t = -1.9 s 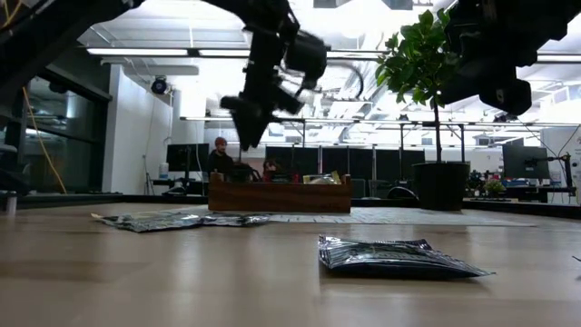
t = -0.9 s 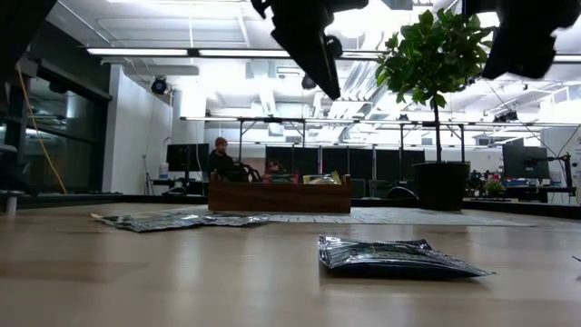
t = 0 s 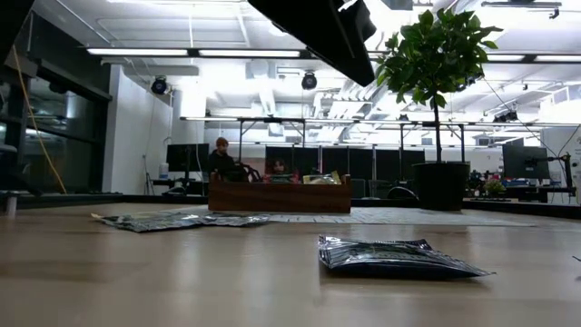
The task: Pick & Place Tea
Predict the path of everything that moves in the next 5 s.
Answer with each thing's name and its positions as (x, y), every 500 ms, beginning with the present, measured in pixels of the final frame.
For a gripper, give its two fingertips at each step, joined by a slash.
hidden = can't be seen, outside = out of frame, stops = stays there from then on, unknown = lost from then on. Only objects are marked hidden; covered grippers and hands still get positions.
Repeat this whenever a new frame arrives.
green and silver tea packet: (579, 260) (579, 260) (579, 260) (579, 260) (579, 260) (579, 260) (579, 260) (550, 265) (450, 253) (367, 236) (362, 233)
dark foil tea packet: (397, 258) (397, 258) (397, 258) (397, 258) (397, 258) (397, 258) (397, 258) (392, 257) (347, 243) (305, 229) (303, 228)
robot's left gripper: (365, 81)/(345, 64) (362, 81)/(340, 63) (356, 86)/(332, 70) (351, 89)/(327, 73) (345, 92)/(320, 76) (345, 92)/(320, 77) (343, 93)/(318, 77) (340, 94)/(315, 78) (292, 123)/(266, 114) (264, 133)/(240, 129) (224, 134)/(211, 128)
robot's right gripper: outside outside outside outside outside outside outside outside (451, 295)/(451, 295) (385, 259)/(385, 259) (393, 258)/(393, 258)

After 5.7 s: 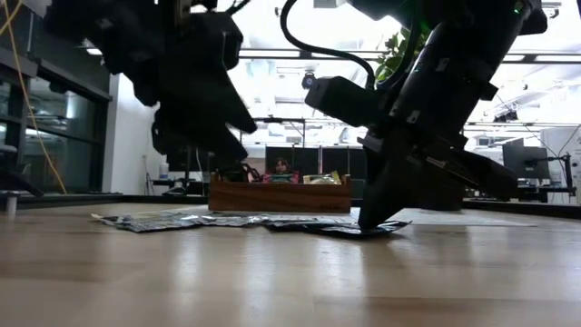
green and silver tea packet: (355, 230) (354, 230) (349, 231) (345, 233) (345, 233) (343, 237) (337, 238) (328, 237) (320, 235) (318, 237) (325, 243)
yellow and silver tea packet: (130, 219) (129, 218) (125, 216) (120, 216) stops
silver foil tea packet: (159, 223) (160, 223) (164, 223) (170, 223) (172, 223) (179, 223) (192, 222) stops
robot's left gripper: (246, 156)/(255, 131) (258, 222)/(276, 197) (271, 225)/(291, 198) (279, 229)/(300, 201) (273, 234)/(292, 206) (275, 237)/(291, 210) (280, 234)/(296, 205) (276, 236)/(292, 206) (273, 237)/(286, 207) (266, 239)/(275, 215) (265, 239)/(273, 216)
robot's right gripper: (379, 255)/(379, 255) (379, 254)/(379, 254) (374, 258)/(374, 258) (368, 255)/(368, 255) (367, 254)/(367, 254) (370, 263)/(370, 263) (358, 260)/(358, 260) (347, 254)/(347, 254) (321, 241)/(321, 241) (315, 241)/(315, 241) (334, 245)/(334, 245)

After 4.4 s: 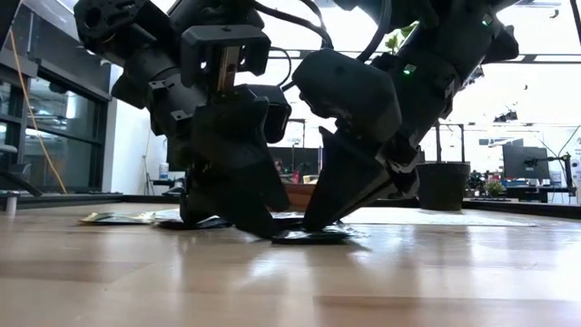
green and silver tea packet: (316, 235) (327, 243) (319, 240) (315, 238) (314, 237) (314, 237) (314, 238) (302, 240) (294, 241) (295, 238) (296, 230)
robot's right gripper: (313, 238)/(313, 238) (336, 247)/(336, 247) (328, 238)/(328, 238) (314, 183)/(314, 183) (363, 200)/(363, 200) (362, 200)/(362, 200) (347, 214)/(347, 214) (356, 250)/(356, 250) (348, 263)/(348, 263) (361, 264)/(361, 264) (368, 262)/(368, 262)

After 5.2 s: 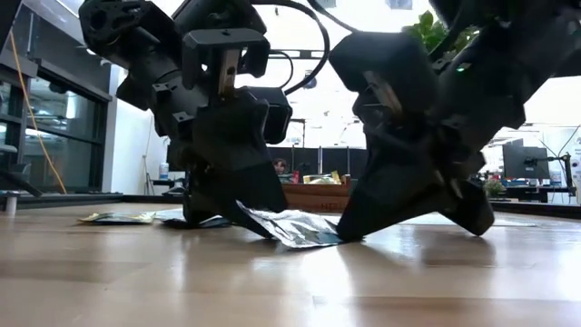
green and silver tea packet: (296, 227) (293, 226) (287, 217) (247, 175) (222, 118) (250, 93) (244, 88) (238, 83) hidden hidden hidden
robot's left gripper: (268, 236)/(276, 212) (275, 231)/(280, 218) (272, 225)/(273, 225) (232, 145)/(232, 145) (208, 104)/(208, 104) (234, 95)/(234, 95) (235, 98)/(235, 97) (209, 113)/(199, 104) (218, 43)/(209, 32) outside outside
robot's right gripper: (353, 255)/(353, 255) (341, 248)/(341, 248) (339, 234)/(339, 234) (330, 129)/(330, 129) (276, 48)/(280, 85) (267, 45)/(271, 82) (269, 64)/(269, 65) (273, 88)/(273, 88) (258, 9)/(258, 9) outside outside

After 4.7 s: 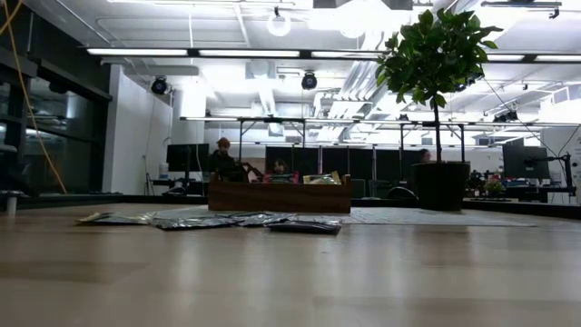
green and silver tea packet: hidden hidden hidden hidden (255, 2) (246, 49) (230, 129) (233, 154) (240, 165) (244, 173) (244, 180)
robot's left gripper: outside outside outside outside outside (227, 62)/(227, 62) (231, 123)/(231, 123) (242, 141)/(242, 141) (244, 149)/(244, 149) (245, 159)/(245, 159) (248, 165)/(248, 165)

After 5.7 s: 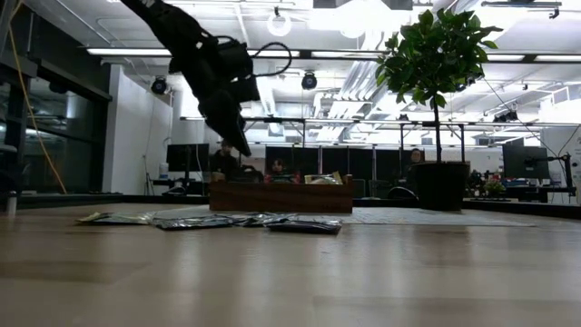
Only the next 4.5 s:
robot's left gripper: (249, 154)/(247, 152) (247, 118)/(241, 112) (243, 122)/(231, 115) (200, 154)/(188, 143) (167, 165)/(157, 151) (143, 163)/(134, 143) (141, 168)/(134, 145) (140, 184)/(137, 163) (133, 190)/(130, 169) (130, 191)/(126, 170)
robot's right gripper: outside outside (298, 29)/(308, 57) (280, 47)/(287, 62) (256, 103)/(256, 104) (223, 178)/(223, 178) (237, 190)/(237, 190) (234, 187)/(234, 187) (209, 199)/(209, 199) (227, 214)/(227, 214)

